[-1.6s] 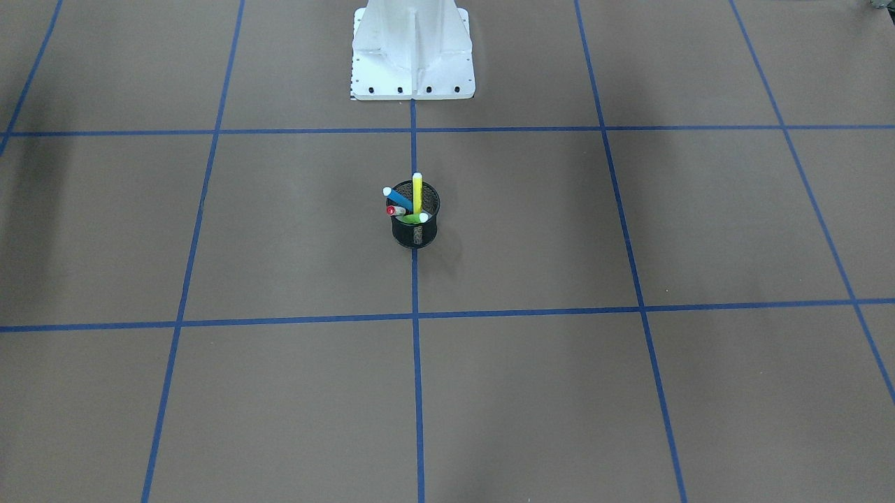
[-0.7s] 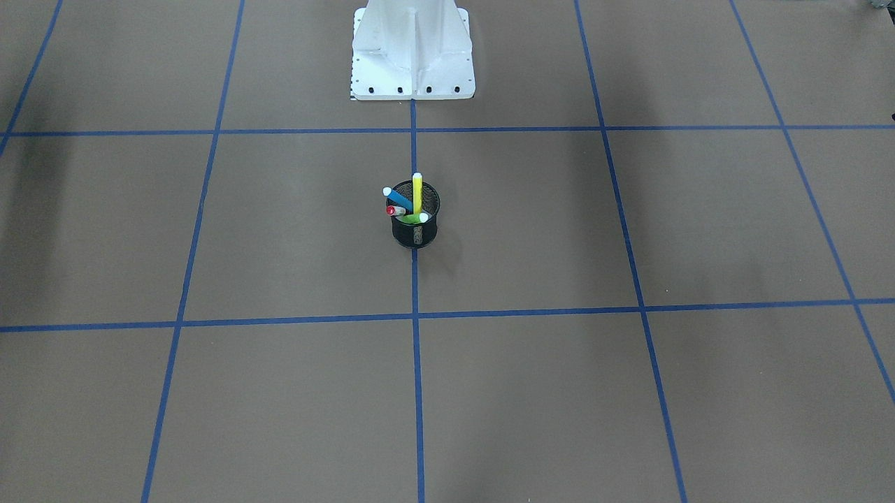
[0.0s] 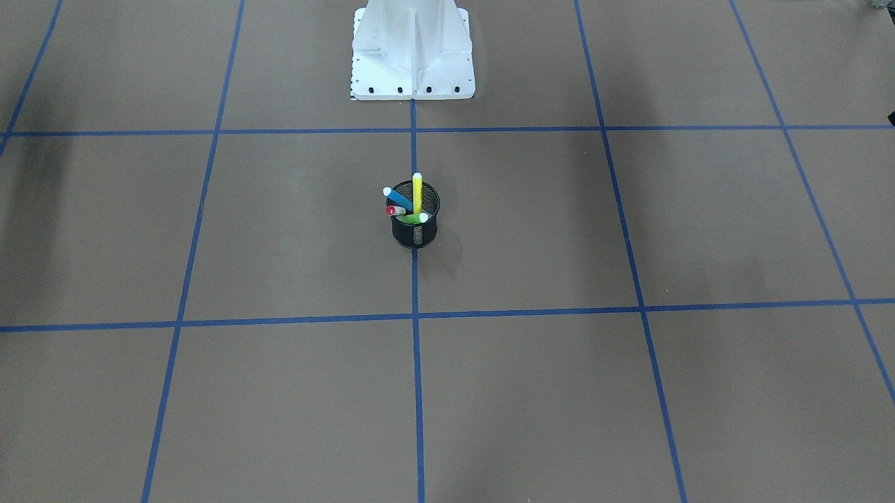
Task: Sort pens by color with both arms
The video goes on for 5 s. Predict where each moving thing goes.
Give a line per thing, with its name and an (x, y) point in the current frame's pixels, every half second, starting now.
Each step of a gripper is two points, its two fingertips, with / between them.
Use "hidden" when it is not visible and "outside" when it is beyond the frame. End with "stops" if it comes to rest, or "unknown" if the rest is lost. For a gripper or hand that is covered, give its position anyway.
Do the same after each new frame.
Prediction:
robot's right gripper: outside outside outside (28, 189)/outside (169, 191)/(121, 200) (334, 168)/(286, 176) (386, 160)/(341, 170) (396, 171)/(349, 179) (408, 177)/(364, 184) (410, 186)/(378, 191) (400, 194)/(384, 197)

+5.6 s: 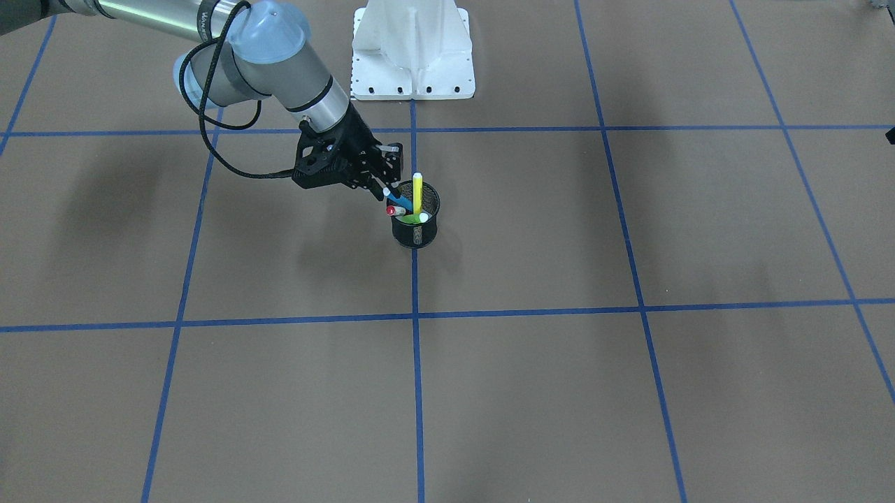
blue pen: (407, 208) (407, 208) (393, 194) (364, 223) (324, 288) (283, 354) (278, 374) (282, 385) (288, 379) (295, 375) (301, 371)
robot's right gripper: (398, 196)/(383, 199) (396, 196)/(387, 197) (390, 179)/(381, 182) (319, 181)/(310, 183) (261, 242)/(253, 242) (271, 323)/(261, 322) (254, 362)/(243, 361) (279, 359)/(268, 357) (288, 351)/(277, 350) (295, 349)/(275, 347) (307, 343)/(271, 340)

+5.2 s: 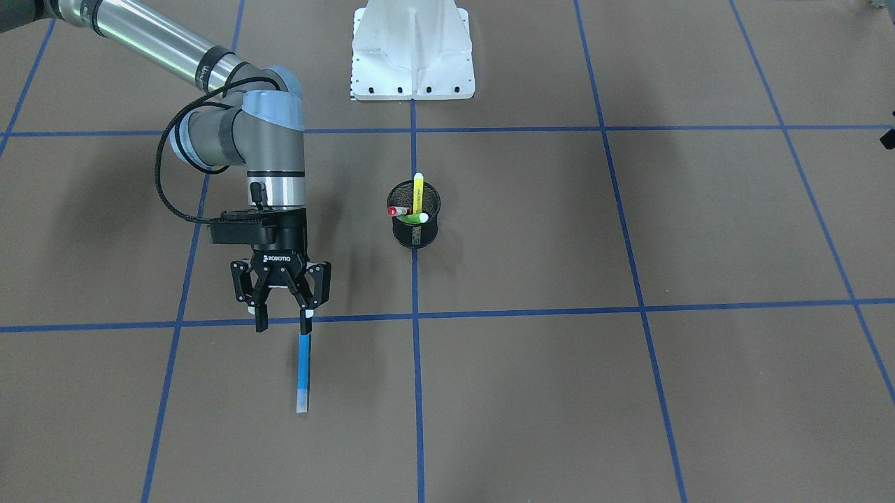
robot's left gripper: outside/(885, 146) (842, 165)/(792, 169) (640, 161)/(586, 176) (506, 178)/(452, 199) (437, 218)/(386, 238) (418, 203)/(373, 222) (410, 202)/(376, 216) (410, 205)/(380, 218) (399, 209)/(390, 213) (411, 180)/(401, 184) (411, 181)/(399, 183)
robot's right gripper: (303, 334)/(262, 332) (264, 324)/(212, 321) (128, 312)/(71, 314) (12, 288)/outside (1, 274)/outside (2, 273)/outside (2, 273)/outside outside outside outside outside

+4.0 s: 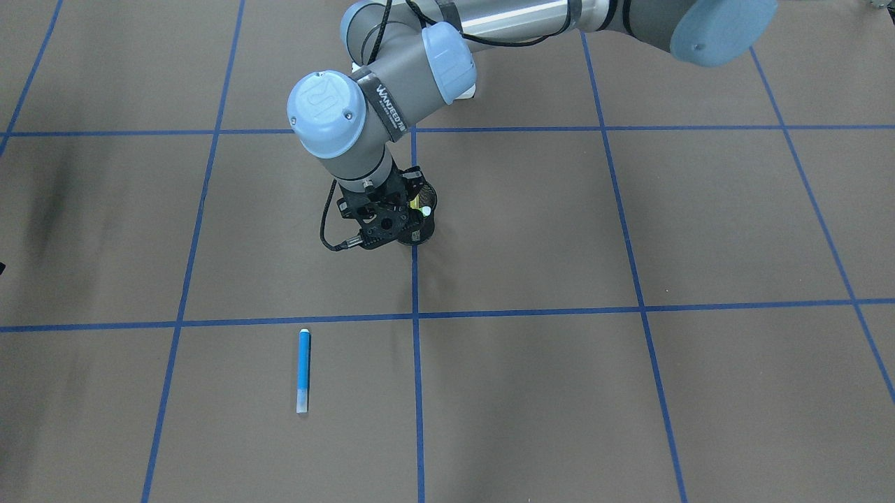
red and white marker: hidden hidden hidden (389, 271) (383, 333) (377, 376) (371, 382) (370, 370) (369, 363) stops
robot's left gripper: (399, 209)/(390, 213) (410, 184)/(400, 187) (413, 177)/(401, 179) (399, 265)/(386, 265) (402, 335)/(389, 336) (384, 359)/(371, 359) (376, 365)/(364, 366) (374, 364)/(361, 365) (386, 353)/(337, 354) (395, 335)/(332, 333) (537, 309)/(479, 306)
robot's right gripper: outside outside outside outside outside outside outside outside outside (8, 305)/outside (142, 307)/(97, 302)

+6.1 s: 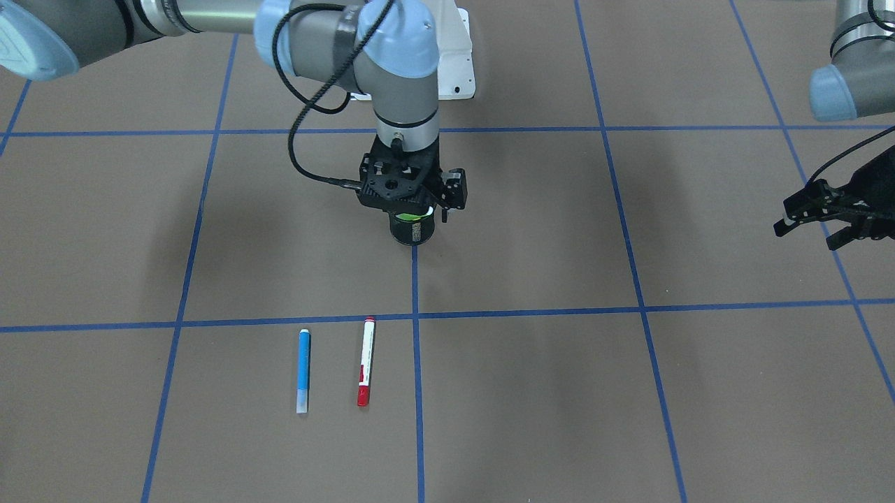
green pen: (413, 215) (413, 215) (413, 215) (413, 215) (410, 209) (405, 195) (400, 181) (404, 233) (412, 310) (419, 388) (420, 377)
robot's left gripper: (826, 245)/(777, 232) (836, 239)/(788, 228) (840, 237)/(792, 226) stops
robot's right gripper: (443, 219)/(390, 209) (456, 218)/(410, 203) (444, 215)/(414, 205) (442, 219)/(416, 209) (432, 216)/(419, 211) (422, 208)/(412, 204) (410, 180)/(399, 176) (405, 179)/(392, 176) (405, 279)/(391, 278) (424, 357)/(411, 357) (427, 360)/(416, 359)

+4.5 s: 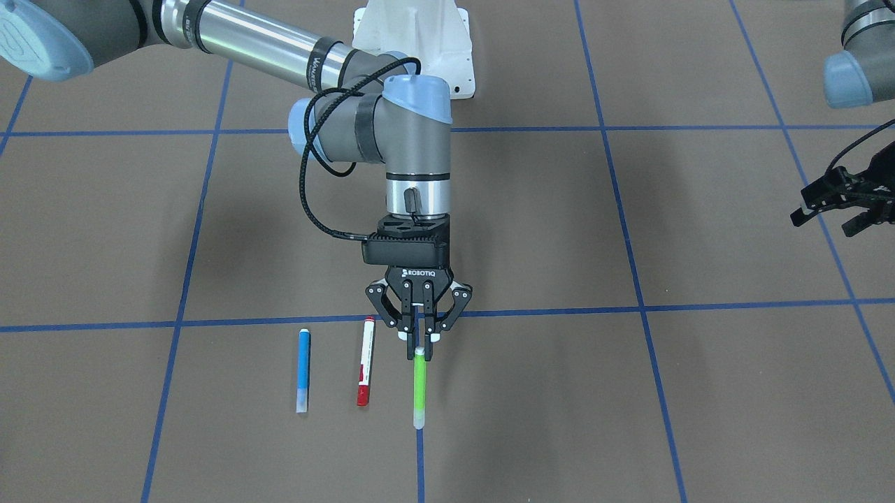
green pen: (420, 388) (420, 377) (421, 365) (422, 354) (427, 353) stops
robot's left gripper: (843, 233)/(795, 223) (842, 233)/(794, 223) (842, 233)/(793, 224) (842, 234)/(794, 224) (836, 238)/(789, 232) (772, 240)/(727, 241) (592, 207)/(545, 217) (474, 170)/(425, 179) (441, 163)/(387, 166) (434, 175)/(380, 174) (427, 188)/(377, 186)
robot's right gripper: (424, 358)/(412, 357) (427, 359)/(415, 359) (425, 354)/(413, 354) (427, 346)/(397, 345) (433, 319)/(373, 321) (314, 304)/(255, 306) (153, 296)/(96, 293) (100, 289)/(43, 287) stops

